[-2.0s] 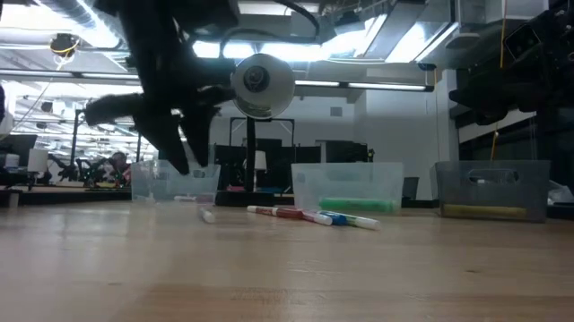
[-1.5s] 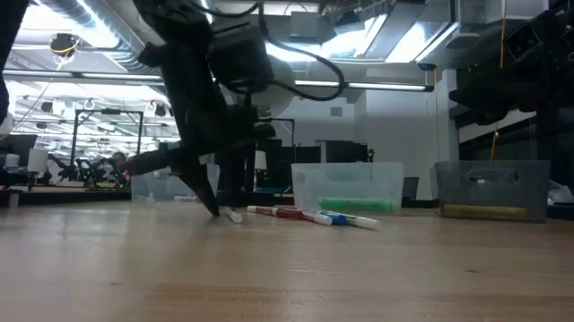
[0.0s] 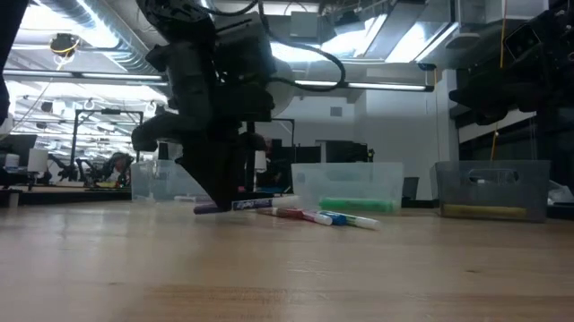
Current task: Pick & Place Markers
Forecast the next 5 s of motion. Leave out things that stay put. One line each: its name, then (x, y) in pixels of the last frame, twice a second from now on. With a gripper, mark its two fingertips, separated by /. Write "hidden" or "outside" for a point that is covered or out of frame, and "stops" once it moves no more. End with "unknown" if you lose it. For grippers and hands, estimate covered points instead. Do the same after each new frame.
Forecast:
purple marker: (247, 205) (252, 170) (241, 129) (216, 87) (194, 53) (183, 37) (174, 54) (172, 69) (174, 95) (176, 118) (175, 131)
robot's left gripper: (231, 208)/(228, 208) (242, 191)/(239, 191) (230, 129)/(228, 129) (202, 89)/(201, 89) (188, 58)/(188, 59) (176, 42)/(177, 43) (168, 58)/(169, 59) (165, 74)/(166, 75) (166, 93)/(168, 94) (169, 123)/(170, 124) (171, 136)/(171, 137)

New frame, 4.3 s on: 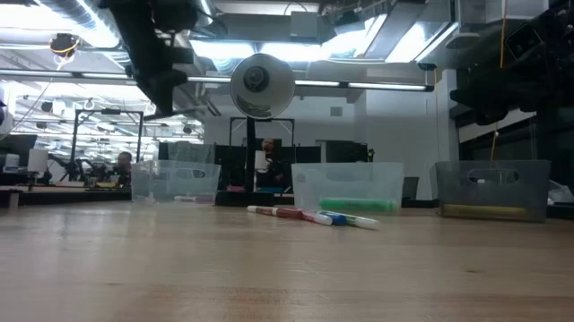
purple marker: (176, 113) (175, 126) (175, 140) (174, 153) (172, 158) (181, 197) stops
robot's left gripper: (169, 114)/(170, 115) (169, 130)/(170, 131) (169, 143)/(169, 145) (167, 150)/(166, 152) (164, 156)/(163, 158) (162, 156)/(161, 159) (163, 149)/(161, 152) (171, 113)/(172, 115) (196, 67)/(197, 66) (223, 15)/(222, 12) outside

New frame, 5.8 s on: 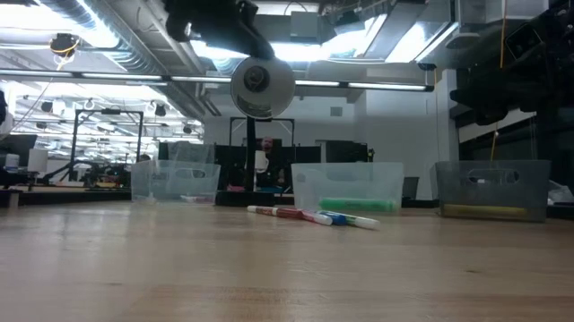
red marker: (275, 212) (275, 212) (275, 212) (275, 212) (275, 212) (275, 212) (275, 212) (275, 212) (275, 212) (270, 212) (263, 212)
pink marker: (308, 216) (308, 216) (308, 216) (308, 216) (308, 216) (308, 216) (308, 216) (308, 216) (308, 216) (308, 216) (329, 216)
blue marker: (325, 216) (325, 216) (325, 216) (325, 216) (325, 216) (325, 216) (325, 216) (325, 216) (325, 216) (325, 216) (346, 216)
lime green and white marker: (350, 220) (350, 220) (350, 220) (350, 220) (350, 220) (350, 220) (350, 220) (350, 220) (350, 220) (350, 220) (377, 219)
robot's left gripper: (274, 55)/(270, 56) (283, 101)/(278, 104) (291, 114)/(286, 118) (290, 130)/(276, 138) (285, 176)/(271, 187) (287, 176)/(277, 186) (280, 185)/(266, 193) (281, 188)/(266, 194) (276, 211)/(260, 218) (265, 218)/(256, 221) (257, 219)/(253, 220)

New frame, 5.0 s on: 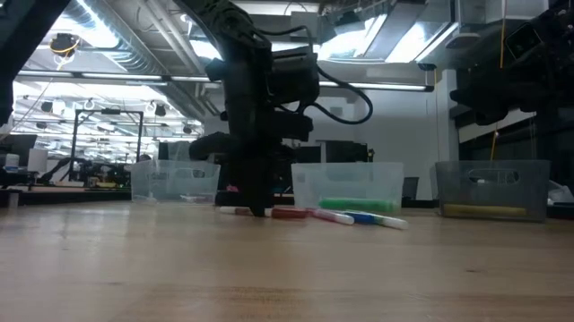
red marker: (263, 212) (267, 166) (259, 119) (234, 73) (201, 71) (177, 89) (171, 97) (172, 103) (171, 108) (173, 113) (172, 121)
pink marker: (329, 216) (336, 216) (339, 216) (335, 216) (329, 216) (315, 216) (296, 216) (270, 216) (239, 217) (206, 218) (167, 219)
blue marker: (346, 216) (358, 215) (362, 215) (355, 215) (346, 216) (328, 216) (309, 216) (292, 216) (271, 216) (243, 215) (211, 214)
lime green and white marker: (377, 219) (400, 219) (407, 219) (389, 219) (372, 219) (364, 219) stops
robot's left gripper: (257, 219)/(253, 220) (266, 175)/(263, 175) (269, 111)/(267, 110) (245, 55)/(243, 53) (202, 77)/(200, 75) (174, 94)/(172, 94) (174, 101)/(174, 101) (178, 106)/(178, 106) (175, 111)/(177, 111) (170, 114)/(172, 114) (171, 122)/(174, 123)

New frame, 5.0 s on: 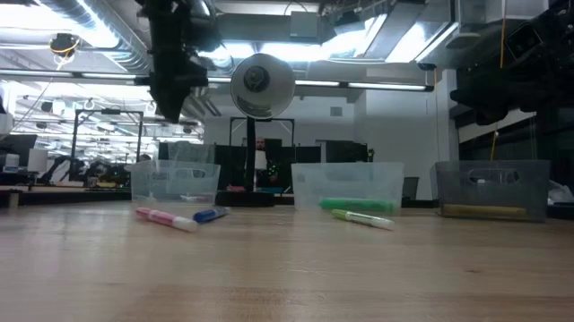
red marker: (172, 121) (168, 144) (172, 153) (173, 170) (173, 195) stops
pink marker: (167, 219) (123, 221) (72, 224) (27, 228) hidden hidden hidden hidden hidden hidden hidden
blue marker: (211, 214) (180, 213) (152, 212) (129, 210) (107, 209) (88, 207) (75, 206) (67, 205) (62, 205) stops
robot's left gripper: (171, 122)/(174, 123) (164, 145)/(166, 145) (172, 153)/(172, 154) (174, 154)/(172, 155) (176, 154)/(173, 156) (156, 156)/(156, 157) (149, 155)/(149, 156) (165, 116)/(165, 116) (179, 68)/(179, 68) (177, 52)/(177, 51) (151, 39)/(149, 36)

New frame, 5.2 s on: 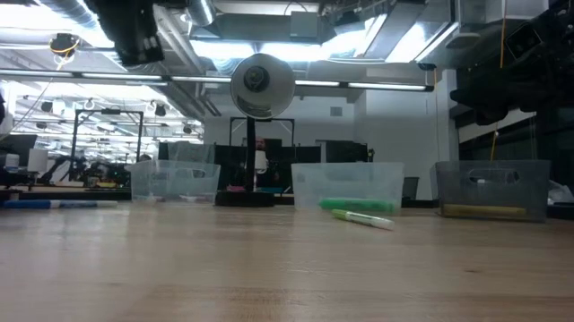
pink marker: hidden hidden hidden hidden hidden hidden hidden hidden (28, 225) (94, 218) (139, 214)
robot's left gripper: (136, 51)/(134, 48) outside outside outside outside outside outside outside outside (9, 140)/(5, 141) (174, 124)/(161, 132)

